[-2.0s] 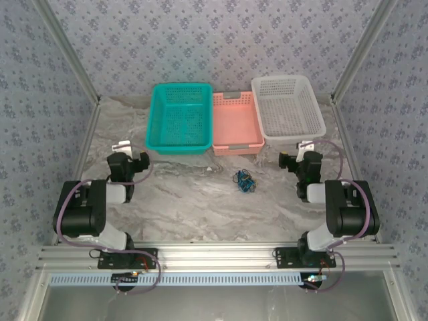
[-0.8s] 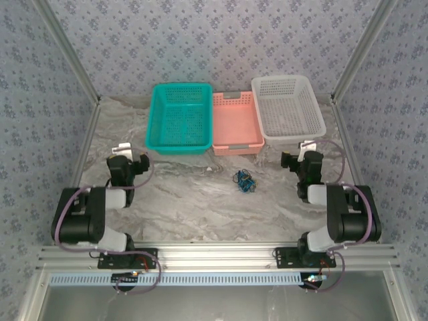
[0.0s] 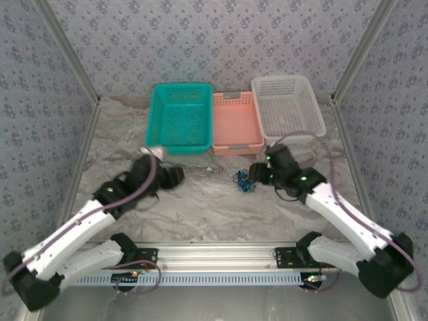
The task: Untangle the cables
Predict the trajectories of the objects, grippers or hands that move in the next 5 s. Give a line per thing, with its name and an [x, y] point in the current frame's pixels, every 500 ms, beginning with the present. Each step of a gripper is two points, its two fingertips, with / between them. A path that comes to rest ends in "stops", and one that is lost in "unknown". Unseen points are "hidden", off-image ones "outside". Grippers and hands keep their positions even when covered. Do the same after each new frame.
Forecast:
black cable: [243, 180] [243, 180] [235, 184] [225, 195] [218, 190] [203, 184] [197, 182] [196, 182] [200, 183] [209, 182] [212, 183]
black cable: [245, 179] [245, 179] [236, 183] [228, 194] [223, 188] [210, 179] [204, 176] [205, 177] [216, 175] [238, 174] [244, 176]
blue cable: [245, 182] [245, 182] [237, 186] [228, 197] [222, 191] [208, 182] [202, 180] [204, 180] [218, 178] [244, 175] [251, 177]
yellow cable: [247, 181] [247, 181] [239, 184] [230, 194] [225, 189] [212, 180] [206, 177] [207, 177] [218, 174] [240, 173] [247, 175]
robot's left gripper: [167, 171]/[180, 169] [194, 200]/[207, 199] [204, 190]/[219, 188] [218, 189]/[225, 188] [199, 185]/[199, 185] [178, 183]/[178, 183] [178, 187]/[178, 187] [178, 190]/[178, 190] [164, 193]/[164, 193] [152, 194]/[152, 194] [146, 192]/[146, 192]
robot's right gripper: [253, 170]/[266, 172] [246, 185]/[256, 187] [241, 188]/[241, 188] [236, 195]/[236, 195] [242, 188]/[242, 188] [240, 188]/[246, 189] [222, 190]/[233, 190] [204, 180]/[210, 182] [232, 176]/[232, 176] [268, 173]/[268, 173] [285, 174]/[286, 174]

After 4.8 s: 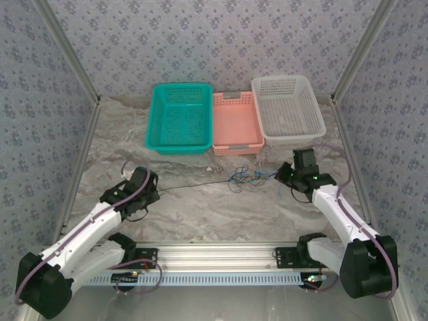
black cable: [213, 182] [211, 185] [213, 188] [214, 188] [201, 184] [190, 181] [177, 176] [179, 176] [186, 177] [192, 179] [199, 181]
black cable: [246, 176] [240, 177] [235, 179] [235, 180] [227, 175] [224, 173] [238, 176] [237, 174] [236, 172] [236, 170] [237, 169]
blue cable: [255, 177] [243, 178] [239, 182] [240, 182] [238, 176] [240, 173] [249, 176] [249, 175] [248, 174] stops
yellow cable: [249, 175] [243, 176] [237, 178] [236, 178] [225, 173] [216, 171] [205, 171] [206, 170] [210, 170] [214, 171] [219, 171]
robot's left gripper: [149, 193]/[149, 193] [158, 190]/[159, 190] [174, 174]/[190, 171] [216, 179]/[232, 184] [203, 176]/[203, 176] [187, 172]/[188, 172] [169, 164]/[170, 164] [177, 165]/[177, 165] [186, 163]/[187, 163] [196, 169]/[197, 169] [198, 172]/[199, 172]
robot's right gripper: [280, 174]/[281, 174] [267, 176]/[267, 176] [255, 177]/[255, 177] [252, 179]/[252, 179] [269, 176]/[269, 176] [279, 174]/[279, 174] [298, 174]/[298, 174] [284, 176]/[284, 176] [264, 169]/[275, 174] [227, 167]/[236, 176] [229, 163]/[229, 163]

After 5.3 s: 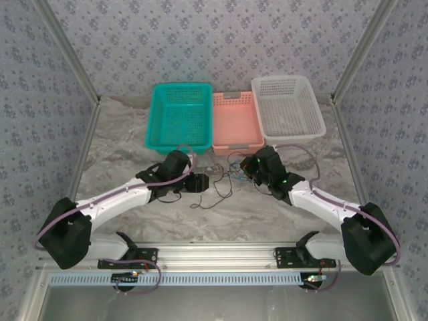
black cable: [216, 191] [217, 191] [220, 191] [211, 181] [179, 155] [179, 160] [181, 165] [185, 173] [191, 191] [195, 191] [208, 187]
black cable: [243, 167] [244, 168] [248, 170] [253, 171] [256, 171] stops
blue cable: [246, 172] [247, 172] [250, 173] [253, 172] [255, 170] stops
yellow cable: [231, 171] [234, 171] [245, 171] [253, 169] [259, 165] stops
robot's left gripper: [196, 183]/[207, 183] [219, 191]/[232, 196] [223, 183]/[235, 187] [220, 178]/[220, 178] [175, 141]/[175, 141] [182, 154]/[182, 154] [186, 157]/[186, 157] [185, 160]/[185, 160] [186, 192]/[198, 191] [161, 195]/[178, 193] [171, 191]/[188, 190]
robot's right gripper: [243, 163]/[243, 163] [249, 168]/[249, 168] [252, 169]/[252, 170] [261, 171]/[261, 171] [271, 175]/[272, 175] [233, 161]/[244, 164] [193, 164]/[204, 164] [207, 161]/[207, 161] [233, 183]/[233, 183] [235, 182]/[235, 182] [240, 182]/[241, 183]

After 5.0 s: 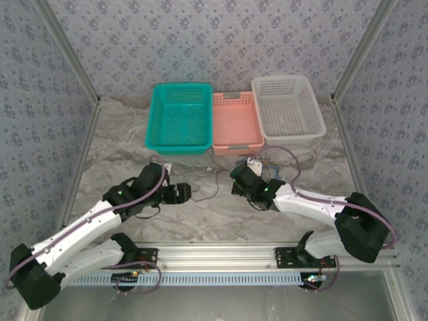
black cable: [209, 187] [212, 187] [214, 187] [212, 181] [202, 167] [192, 144] [190, 115] [185, 121] [181, 128] stops
robot's left gripper: [171, 191]/[188, 190] [170, 194]/[186, 194] [194, 187]/[209, 192] [199, 188]/[199, 188] [136, 122]/[136, 122] [135, 95]/[135, 95] [161, 80]/[161, 80] [158, 96]/[175, 84] [176, 131]/[195, 126] [195, 195]/[212, 193] [226, 177]/[242, 172]
robot's right gripper: [241, 182]/[241, 183] [243, 182]/[244, 182] [244, 182]/[245, 182] [246, 183]/[247, 183] [268, 191]/[269, 191] [242, 189]/[242, 189] [200, 128]/[201, 128] [194, 131]/[204, 131] [243, 154]/[254, 156] [252, 165]/[262, 169] [258, 167]/[258, 167]

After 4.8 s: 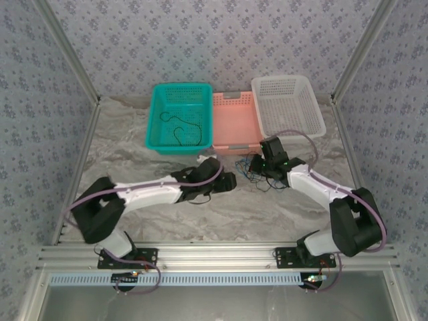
black cable: [257, 171] [257, 171] [257, 171] [247, 170] [239, 171] [232, 173] [225, 175] [214, 175] [208, 174] stops
blue cable: [257, 171] [257, 171] [257, 174] [224, 184] [203, 187] [187, 185] [175, 182] [178, 176] [182, 172] [186, 172] [191, 172]
yellow cable: [259, 165] [259, 165] [256, 166] [223, 172] [202, 174] [187, 174] [175, 173] [181, 170] [186, 167] [189, 166] [191, 164]
robot's left gripper: [215, 184]/[232, 181] [239, 175]/[248, 171] [237, 177]/[237, 177] [202, 182]/[202, 182] [168, 190]/[168, 190] [155, 185]/[155, 185] [162, 168]/[162, 168] [168, 162]/[168, 162] [173, 160]/[173, 160] [177, 158]/[177, 158] [180, 157]/[180, 157]
robot's right gripper: [254, 165]/[254, 165] [263, 172]/[263, 172] [287, 169]/[287, 169] [304, 151]/[305, 151] [337, 131]/[337, 131] [345, 129]/[346, 129] [292, 166]/[293, 167] [288, 168]/[297, 175] [237, 166]/[248, 173] [214, 152]/[221, 163] [195, 161]/[199, 174]

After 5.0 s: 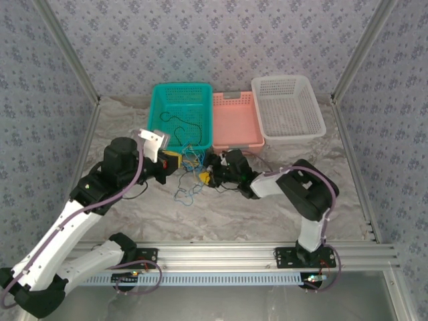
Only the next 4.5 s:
black cable: [211, 173] [209, 174] [219, 167] [278, 158] [276, 149] [265, 165] [256, 179] [251, 196] [254, 205] [255, 185]
blue cable: [191, 172] [187, 174] [183, 178] [185, 179] [177, 187] [172, 186] stops
yellow cable: [191, 164] [186, 166] [183, 171] [179, 171] [171, 177] [167, 176] stops
robot's left gripper: [180, 157]/[180, 157] [179, 158]/[179, 158] [170, 167]/[170, 167] [165, 171]/[165, 171] [159, 174]/[159, 174] [161, 164]/[179, 157] [206, 182]/[221, 172] [209, 187]/[223, 179] [230, 201]/[241, 201] [222, 198]/[232, 199]
robot's right gripper: [195, 161]/[199, 174] [184, 162]/[184, 163] [240, 136]/[240, 136] [282, 125]/[282, 125] [285, 121]/[285, 121] [269, 126]/[269, 126] [254, 143]/[255, 144] [248, 165]/[249, 165] [254, 177]/[255, 177] [258, 161]/[259, 161]

